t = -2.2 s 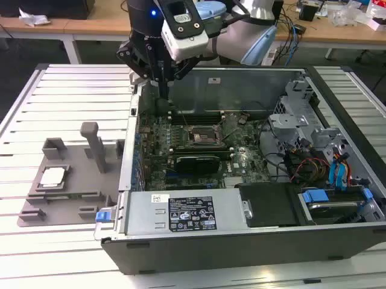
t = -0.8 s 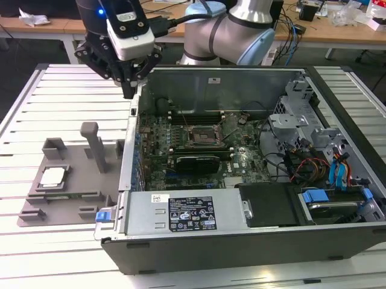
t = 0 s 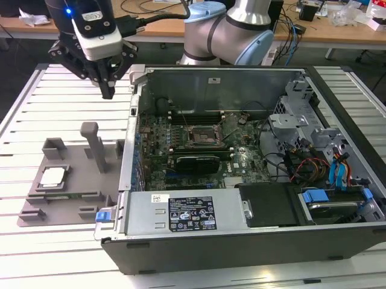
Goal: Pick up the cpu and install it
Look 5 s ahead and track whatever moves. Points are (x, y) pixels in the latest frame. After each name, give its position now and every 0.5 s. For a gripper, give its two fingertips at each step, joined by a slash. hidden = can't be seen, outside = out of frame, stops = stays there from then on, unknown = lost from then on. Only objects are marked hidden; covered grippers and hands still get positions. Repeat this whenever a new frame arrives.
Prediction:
gripper: (115, 108)/(115, 108) (103, 108)/(103, 108) (95, 109)/(95, 109) (86, 109)/(85, 109) (76, 109)/(76, 109) (67, 110)/(66, 110) (56, 110)/(55, 110) (45, 110)/(45, 110) (41, 111)/(41, 111) (40, 113)/(40, 113) (36, 114)/(36, 114)

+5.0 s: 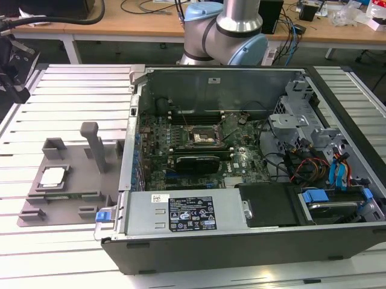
gripper: (36, 114)/(36, 114) (36, 114)/(36, 114) (36, 114)/(36, 114) (36, 114)/(36, 114) (47, 114)/(24, 113) (48, 117)/(19, 118) (49, 118)/(20, 119) (51, 121)/(22, 122) (52, 123)/(23, 124) (53, 125)/(25, 126) (54, 128)/(26, 129)

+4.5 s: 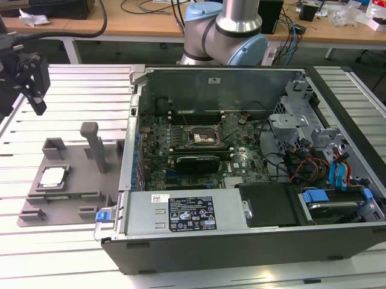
gripper: (53, 125)/(25, 126) (54, 128)/(26, 129) (55, 129)/(28, 130) (57, 132)/(29, 133) (57, 133)/(30, 134) (59, 136)/(32, 137) (60, 137)/(33, 138) (61, 139)/(34, 140) (62, 141)/(36, 142) (63, 143)/(37, 144) (64, 144)/(38, 145)

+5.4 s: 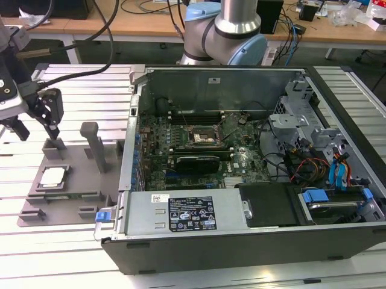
gripper: (64, 146)/(39, 147) (65, 147)/(40, 148) (66, 149)/(41, 150) (67, 150)/(42, 152) (68, 152)/(43, 153) (69, 153)/(44, 154) (69, 154)/(45, 155) (70, 155)/(46, 156) (71, 157)/(47, 158) stops

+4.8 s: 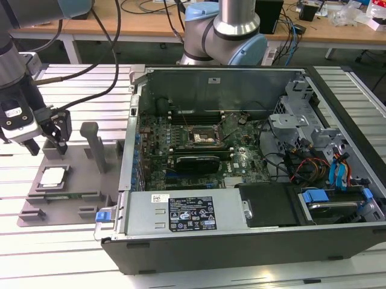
gripper: (72, 159)/(48, 160) (72, 160)/(49, 161) (72, 161)/(49, 162) (68, 165)/(44, 166) (67, 166)/(43, 168) (67, 167)/(44, 169) (68, 168)/(44, 169) (67, 169)/(44, 170) (68, 172)/(44, 173) (70, 175)/(47, 176) (71, 178)/(48, 180)

